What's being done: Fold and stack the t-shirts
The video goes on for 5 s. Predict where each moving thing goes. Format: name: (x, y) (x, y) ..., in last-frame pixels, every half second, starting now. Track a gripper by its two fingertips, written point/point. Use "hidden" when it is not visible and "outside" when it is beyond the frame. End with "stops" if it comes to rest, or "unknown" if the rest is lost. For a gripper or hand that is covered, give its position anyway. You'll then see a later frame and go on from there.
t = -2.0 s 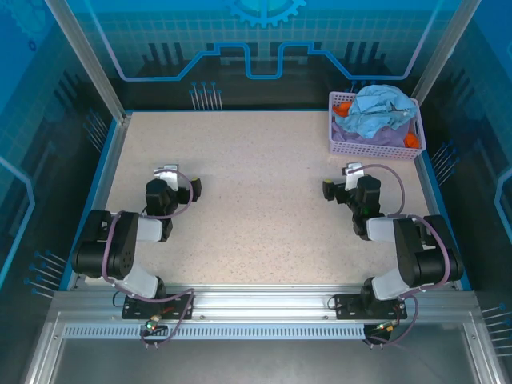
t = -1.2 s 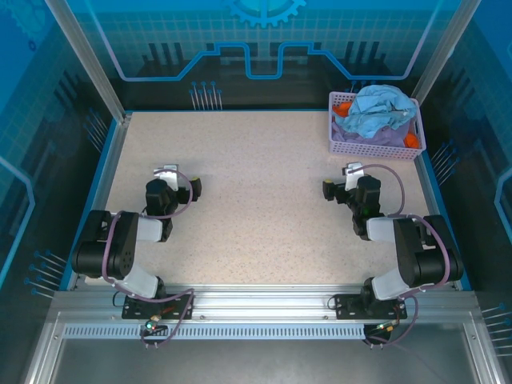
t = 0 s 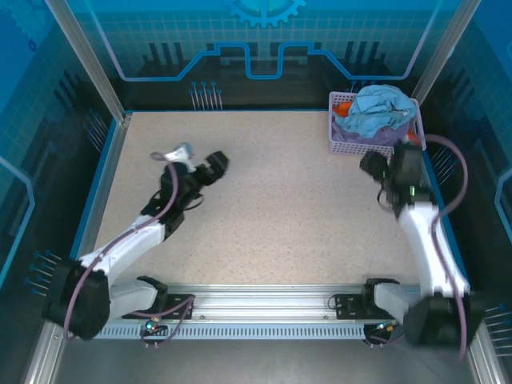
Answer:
light blue t-shirt: (376, 110) (376, 110) (376, 110) (374, 110) (366, 102) (309, 149) (265, 223) stops
robot's left gripper: (204, 165)/(223, 154) (246, 208)/(270, 210) (247, 206)/(271, 208) (247, 206)/(271, 209) (248, 206)/(272, 209) (225, 192)/(248, 190) (195, 203)/(217, 190) (231, 224)/(252, 215) (237, 231)/(256, 225) (242, 232)/(251, 228) (245, 238)/(256, 235)
robot's right gripper: (370, 159)/(387, 170) (364, 106)/(376, 114) (371, 129)/(373, 129) (379, 109)/(379, 109) (387, 44)/(387, 44) (313, 36)/(314, 37) (284, 147)/(307, 151) (285, 204)/(303, 208) (282, 203)/(297, 208) (289, 207)/(304, 212) (291, 212)/(297, 214)

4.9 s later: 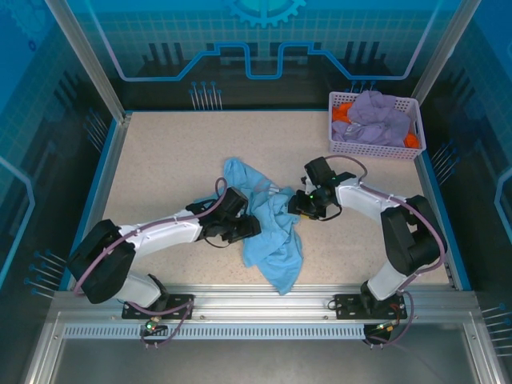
light blue t-shirt: (261, 223) (263, 215) (276, 171) (270, 143) (242, 171) (234, 183) (234, 183) (231, 191) (230, 196) stops
robot's left gripper: (245, 235)/(257, 231) (248, 236)/(249, 236) (242, 162)/(242, 162) (234, 60)/(234, 60) (188, 211)/(197, 205) (197, 197)/(212, 185) (211, 190)/(225, 179) (199, 185)/(212, 173) (199, 185)/(213, 173) (234, 146)/(248, 137) (249, 160)/(262, 154)
robot's right gripper: (291, 212)/(299, 215) (293, 212)/(294, 212) (307, 159)/(308, 160) (310, 90)/(314, 92) (319, 199)/(336, 208) (291, 171)/(307, 175) (269, 162)/(278, 163) (280, 164)/(281, 164) (298, 203)/(311, 204) (276, 160)/(291, 160) (277, 170)/(285, 170)

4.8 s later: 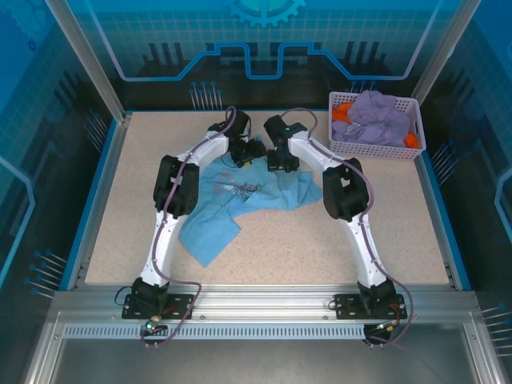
light blue t-shirt: (232, 196) (231, 196) (228, 196) (227, 198) (230, 200) (230, 200) (234, 203) (238, 206) stops
robot's left gripper: (250, 163)/(263, 157) (242, 160)/(254, 155) (228, 158)/(240, 154) (210, 155)/(222, 150) (205, 145)/(220, 138) (226, 160)/(240, 154) (223, 163)/(236, 158) (211, 161)/(228, 154) (209, 157)/(225, 148) (199, 226)/(212, 215) (190, 228)/(205, 214)
robot's right gripper: (274, 169)/(286, 169) (282, 172)/(283, 172) (285, 157)/(286, 157) (306, 215)/(310, 214) (312, 218)/(324, 221) (278, 210)/(283, 211) (301, 230)/(309, 232) (334, 219)/(347, 231) (300, 182)/(312, 186) (299, 209)/(310, 214) (308, 225)/(322, 232)

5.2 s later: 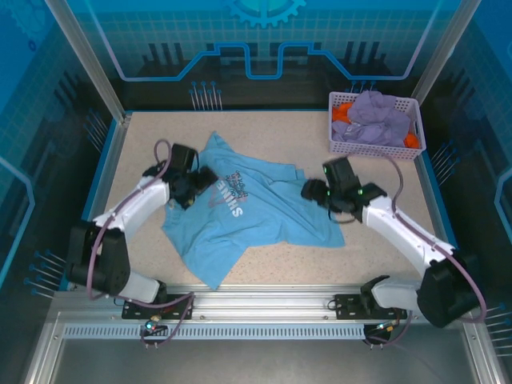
light blue t-shirt: (239, 210) (239, 210) (239, 210) (239, 210) (240, 209) (246, 201) (249, 205) (250, 211) stops
robot's left gripper: (193, 199)/(212, 182) (204, 139)/(225, 126) (198, 143)/(217, 136) (203, 146)/(220, 140) (214, 141)/(216, 140) (211, 122)/(211, 121) (240, 178)/(251, 176) (211, 162)/(232, 152) (230, 168)/(248, 162) (238, 164)/(252, 159) (240, 162)/(249, 159)
robot's right gripper: (307, 192)/(323, 200) (297, 161)/(308, 163) (297, 167)/(306, 169) (299, 169)/(304, 170) (302, 169)/(302, 169) (306, 144)/(306, 144) (316, 156)/(316, 156) (315, 195)/(315, 195) stops

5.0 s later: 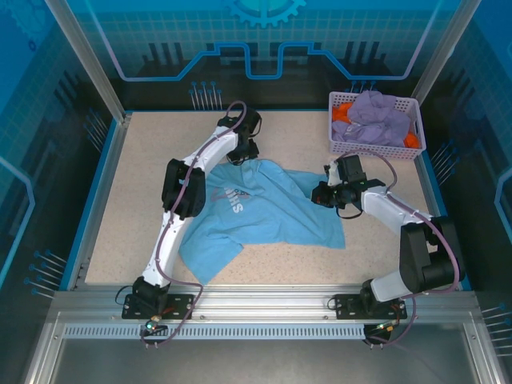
light blue t-shirt: (250, 211) (250, 211) (249, 208) (248, 203) (248, 199) (247, 197) (247, 196) (247, 195) (246, 194) (246, 194) (240, 188)
robot's left gripper: (240, 162)/(249, 159) (241, 161)/(242, 161) (211, 121)/(211, 121) (184, 108)/(185, 108) (147, 114)/(165, 103) (185, 172)/(200, 164) (186, 193)/(202, 187) (179, 174)/(194, 169) (189, 175)/(196, 171) (205, 179)/(206, 178) (180, 178)/(183, 177)
robot's right gripper: (313, 198)/(313, 198) (312, 198)/(313, 198) (315, 153)/(315, 154) (305, 116)/(306, 116) (319, 112)/(330, 119) (297, 160)/(309, 163) (312, 201)/(324, 208) (314, 195)/(328, 206) (308, 190)/(325, 200) (311, 199)/(327, 207) (319, 202)/(334, 213)

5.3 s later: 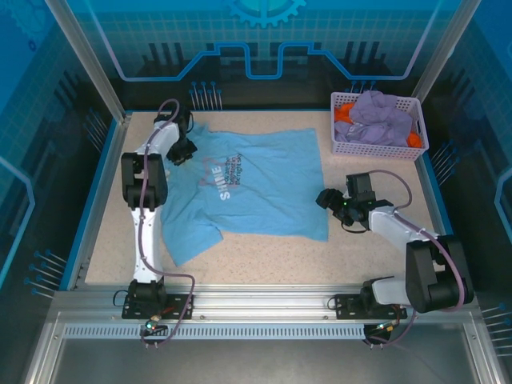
robot's left gripper: (181, 164)/(184, 162) (170, 164)/(184, 156) (169, 242)/(181, 234) (173, 266)/(183, 258) (169, 262)/(178, 254) (171, 260)/(178, 254) (170, 263)/(177, 257) (171, 261)/(175, 257) (172, 259)/(173, 259) (175, 254)/(175, 254) (180, 254)/(180, 254)
robot's right gripper: (320, 200)/(335, 212) (317, 206)/(332, 215) (315, 237)/(327, 242) (314, 240)/(326, 244) (314, 238)/(326, 243) (313, 234)/(325, 239) (314, 232)/(325, 237) (314, 232)/(325, 237) (314, 235)/(325, 240) (320, 237)/(321, 238) (329, 236)/(329, 236)

